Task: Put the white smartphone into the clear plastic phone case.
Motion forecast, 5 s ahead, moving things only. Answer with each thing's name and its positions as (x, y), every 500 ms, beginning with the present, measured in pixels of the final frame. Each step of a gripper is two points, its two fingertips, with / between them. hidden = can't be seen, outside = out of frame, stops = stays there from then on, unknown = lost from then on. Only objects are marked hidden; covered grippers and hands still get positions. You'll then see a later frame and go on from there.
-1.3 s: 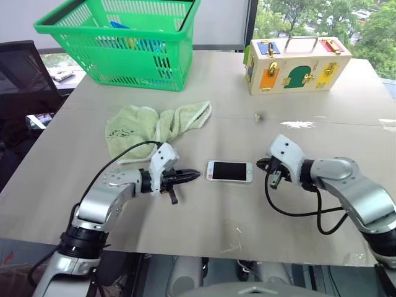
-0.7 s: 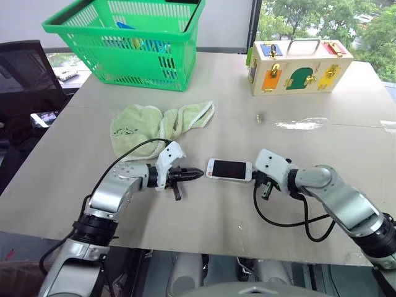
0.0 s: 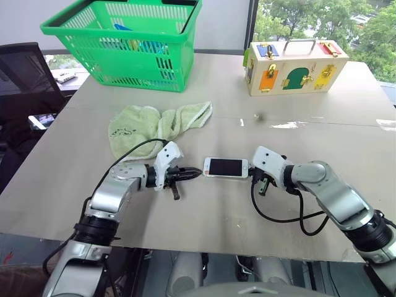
left gripper: (202, 173)/(201, 171) (201, 170)/(200, 167) (200, 169)/(198, 167) (199, 170)/(198, 168) (202, 171)/(201, 169) (205, 172)/(204, 170) (206, 173)/(205, 171) (204, 173)/(203, 171) (203, 170)/(201, 169) (206, 162)/(204, 161) (215, 167)/(213, 165)
right gripper: (248, 173)/(249, 170) (251, 171)/(252, 168) (252, 172)/(253, 170) (251, 175)/(252, 173) (242, 176)/(243, 174) (240, 177)/(242, 174) (254, 172)/(255, 170) (250, 172)/(252, 170) (248, 171)/(249, 168) (247, 164)/(248, 161) (243, 165)/(244, 162)

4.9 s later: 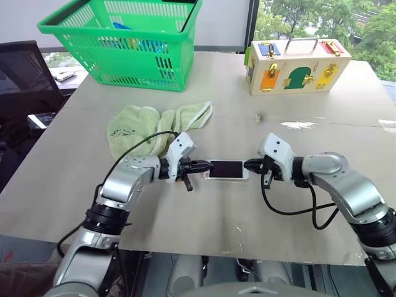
left gripper: (214, 166)/(212, 165) (219, 169)/(217, 167) (219, 171)/(217, 168) (219, 172)/(217, 170) (219, 172)/(218, 170) (220, 172)/(219, 170) (221, 172)/(219, 170) (220, 175)/(219, 173) (219, 178)/(218, 175) (211, 174)/(205, 167) (201, 168)/(189, 158)
right gripper: (243, 165)/(244, 163) (243, 162)/(244, 160) (242, 164)/(243, 162) (241, 169)/(243, 166) (245, 175)/(246, 173) (253, 178)/(254, 177) (255, 181)/(256, 179) (249, 181)/(250, 179) (243, 181)/(244, 179) (256, 179)/(263, 172) (273, 176)/(288, 163)

